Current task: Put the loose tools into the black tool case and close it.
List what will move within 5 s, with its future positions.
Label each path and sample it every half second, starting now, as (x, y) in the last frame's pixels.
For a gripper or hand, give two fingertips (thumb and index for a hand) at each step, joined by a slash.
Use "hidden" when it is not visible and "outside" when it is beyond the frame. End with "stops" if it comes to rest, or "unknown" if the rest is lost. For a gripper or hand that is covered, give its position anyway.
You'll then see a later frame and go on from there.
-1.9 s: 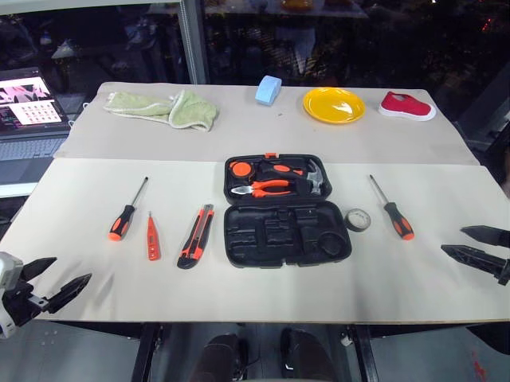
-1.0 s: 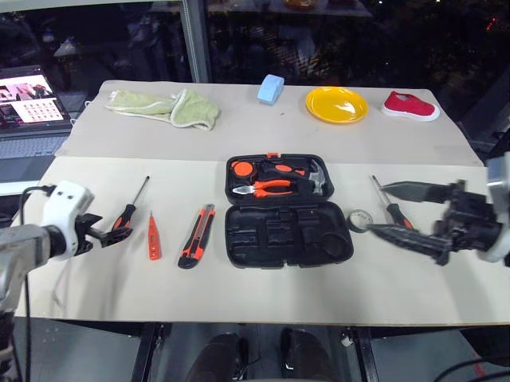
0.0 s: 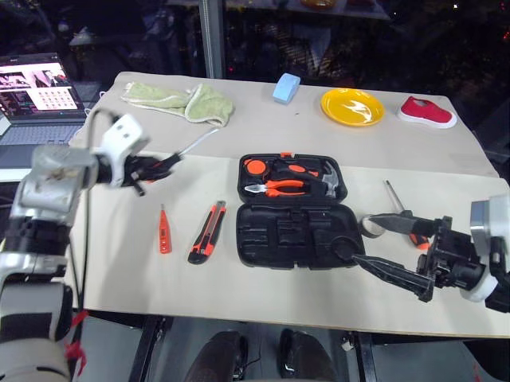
black and orange screwdriver: (174, 159) (275, 213) (273, 208) (273, 210) (273, 210) (273, 210) (275, 211) (272, 211) stops
black and orange screwdriver: (410, 219) (394, 211) (398, 213) (400, 213) (399, 213) (400, 213) (401, 215) (396, 212) (393, 211) (362, 212) (331, 214)
orange voltage tester pen: (164, 231) (155, 236) (158, 235) hidden hidden hidden hidden hidden (155, 236) stops
orange and black utility knife: (207, 232) (198, 234) (200, 234) (202, 233) (202, 233) (202, 233) (204, 233) (200, 234) stops
roll of black tape: (372, 226) (359, 219) (363, 220) (364, 220) (364, 220) (365, 220) (365, 222) (360, 220) stops
black tool case: (296, 213) (284, 210) (288, 210) (288, 209) (288, 209) (289, 209) (291, 211) (286, 210) stops
left gripper: (159, 162)/(171, 173) (257, 206)/(263, 220) (257, 202)/(261, 214) (263, 191)/(267, 213) (270, 200)/(272, 210) (274, 204)/(276, 211) (278, 206)/(280, 212) (280, 183)/(280, 207) (281, 157)/(280, 200) (279, 156)/(277, 199) (277, 156)/(275, 199)
right gripper: (367, 218)/(351, 257) (385, 228)/(362, 259) (389, 224)/(363, 252) (386, 218)/(360, 247) (386, 221)/(358, 250) (386, 221)/(358, 250) (384, 222)/(357, 250) (412, 220)/(382, 239) (425, 212)/(395, 221) (388, 210)/(370, 222) (351, 208)/(344, 222)

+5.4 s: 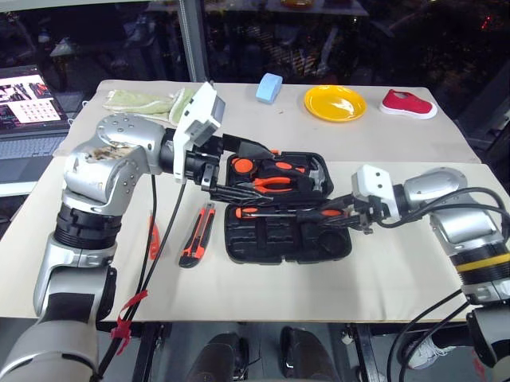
black and orange screwdriver: (307, 215) (302, 216) (300, 215) (298, 216) (298, 217) (296, 218) (294, 218) (297, 219) (302, 220) (296, 220) (296, 220)
left gripper: (275, 156)/(273, 199) (263, 159)/(262, 201) (232, 174)/(231, 214) (221, 181)/(219, 220) (224, 180)/(222, 218) (226, 179)/(224, 217) (226, 179)/(225, 217) (180, 197)/(190, 226) (104, 228)/(132, 242) (136, 226)/(157, 234) (146, 231)/(160, 239)
right gripper: (322, 207)/(324, 223) (319, 208)/(321, 223) (315, 208)/(318, 222) (316, 196)/(316, 216) (305, 198)/(304, 210) (292, 208)/(291, 212) (288, 211)/(288, 215) (289, 206)/(288, 226) (292, 197)/(289, 242) (290, 200)/(282, 240) (288, 201)/(277, 242)

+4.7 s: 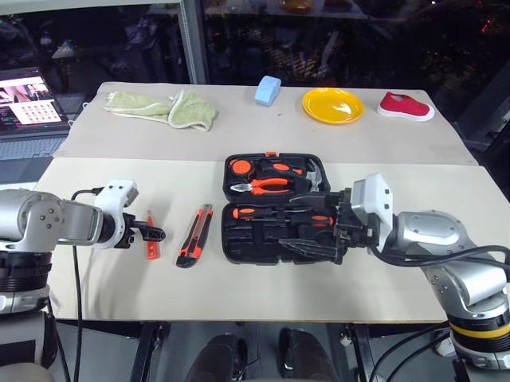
orange voltage tester pen: (152, 237) (150, 238) (169, 196) (251, 208) (260, 227) stops
left gripper: (146, 225)/(165, 236) (147, 236)/(156, 241) (160, 192)/(169, 202) (238, 200)/(242, 213) (251, 218)/(253, 232) (254, 218)/(257, 231) (258, 210)/(259, 230) (262, 202)/(261, 229) (275, 209)/(273, 216) (265, 211)/(264, 215) (264, 223)/(262, 227)
right gripper: (288, 201)/(278, 241) (287, 201)/(276, 242) (300, 211)/(290, 252) (317, 220)/(303, 259) (335, 228)/(320, 263) (333, 215)/(314, 248) (330, 214)/(310, 246) (328, 213)/(307, 244) (329, 215)/(308, 246) stops

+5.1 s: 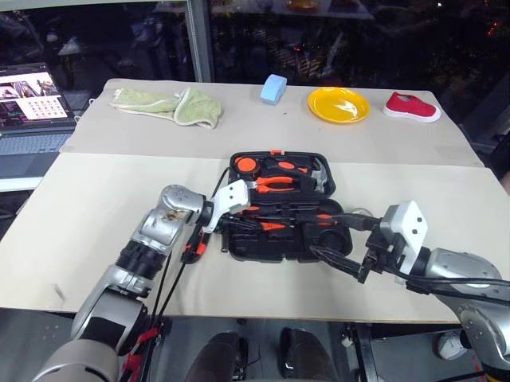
orange and black utility knife: (199, 232) (198, 232) (201, 232) (199, 233) (195, 235) (191, 236) (194, 235) (192, 226) (189, 203) (222, 196) (273, 234)
left gripper: (264, 225)/(262, 230) (260, 222)/(258, 226) (265, 218)/(263, 222) (252, 218)/(253, 225) (220, 209)/(225, 224) (188, 201)/(197, 222) (175, 220)/(193, 240) (187, 221)/(205, 235) (180, 201)/(194, 214) (210, 194)/(218, 210) (255, 226)/(259, 245)
right gripper: (331, 216)/(309, 247) (331, 215)/(309, 246) (330, 214)/(309, 245) (328, 212)/(308, 243) (322, 209)/(304, 240) (316, 205)/(300, 237) (305, 212)/(288, 245) (303, 216)/(286, 249) (307, 214)/(290, 248) (314, 218)/(297, 253) (326, 228)/(308, 263)
human hand on the right: outside outside outside outside outside (495, 141)/(497, 151) (500, 146)/(503, 156) (500, 146)/(503, 156) outside outside (505, 148)/(507, 156)

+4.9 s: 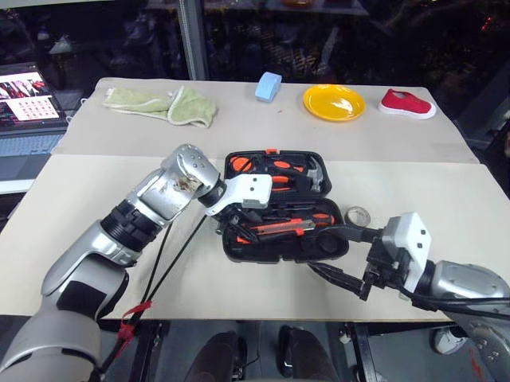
orange and black utility knife: (273, 231) (273, 246) (270, 247) (270, 247) (271, 247) (272, 247) (272, 247) (273, 247) (269, 248) stops
left gripper: (255, 224)/(259, 242) (255, 237)/(259, 255) (255, 230)/(252, 258) (262, 225)/(259, 247) (264, 237)/(263, 245) (266, 237)/(265, 243) (268, 229)/(266, 235) (252, 181)/(249, 206) (215, 177)/(220, 209) (231, 188)/(233, 225) (234, 187)/(238, 226)
right gripper: (325, 228)/(308, 263) (328, 227)/(308, 259) (326, 225)/(306, 257) (327, 225)/(306, 256) (329, 223)/(307, 254) (335, 223)/(313, 253) (344, 224)/(322, 251) (412, 244)/(381, 260) (455, 240)/(425, 259) (384, 207)/(368, 230) (366, 212)/(357, 224)
human hand on the left: outside outside outside outside (1, 166)/(14, 166) (1, 166)/(15, 165) (1, 164)/(16, 164) (2, 163)/(16, 163) (0, 169)/(12, 169) (0, 171)/(8, 171) (0, 174)/(3, 176)

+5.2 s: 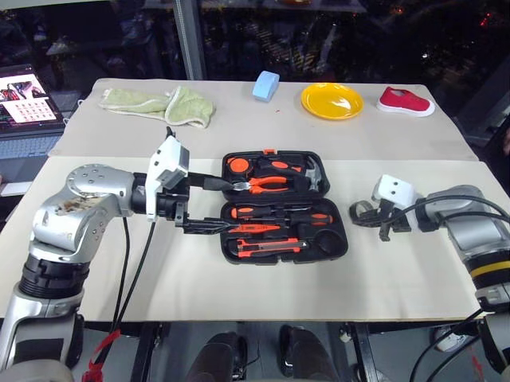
roll of black tape: (362, 213) (345, 216) (333, 237) (330, 243) (329, 243) (334, 244) (338, 245) (334, 246) stops
left gripper: (235, 187)/(240, 226) (249, 200)/(251, 239) (254, 201)/(253, 240) (255, 198)/(256, 238) (255, 198)/(256, 238) (255, 197)/(256, 236) (255, 197)/(256, 236) (246, 196)/(249, 231) (214, 200)/(221, 213) (224, 214)/(225, 217) (226, 214)/(226, 218)
right gripper: (359, 214)/(352, 222) (345, 222)/(337, 231) (333, 240)/(326, 253) (330, 243)/(327, 271) (327, 242)/(329, 276) (332, 246)/(330, 269) (336, 246)/(332, 261) (346, 227)/(343, 245) (374, 210)/(373, 213) (357, 214)/(356, 217) (348, 220)/(347, 224)
human hand on the left: (0, 175)/(2, 177) (0, 171)/(4, 171) (0, 169)/(5, 169) (0, 169)/(8, 168) (0, 169)/(6, 169) outside outside (4, 154)/(10, 143) outside outside outside

